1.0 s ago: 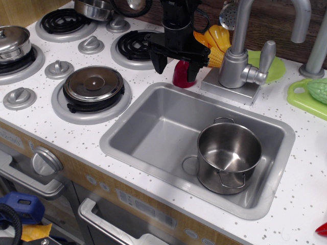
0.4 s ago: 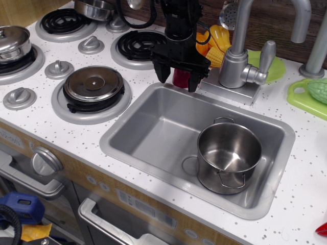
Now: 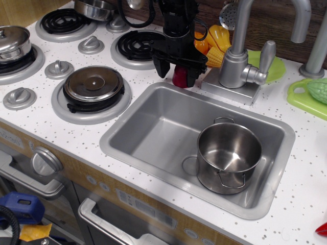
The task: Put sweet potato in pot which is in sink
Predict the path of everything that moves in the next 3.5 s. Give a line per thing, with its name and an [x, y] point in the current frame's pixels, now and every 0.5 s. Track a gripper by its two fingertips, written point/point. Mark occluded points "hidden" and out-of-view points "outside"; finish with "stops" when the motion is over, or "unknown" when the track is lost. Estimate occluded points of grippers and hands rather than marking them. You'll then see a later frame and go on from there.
dark red toy sweet potato: [184, 74] [181, 72] [176, 71] [181, 78] [190, 89] [207, 115] [219, 145] [229, 156]
black robot gripper: [162, 78]/[190, 87] [165, 78]/[190, 87] [163, 77]/[185, 85] [166, 83]/[193, 92] [171, 96]/[203, 103] [187, 120]/[221, 123] [193, 126]/[230, 127] [193, 126]/[230, 128]

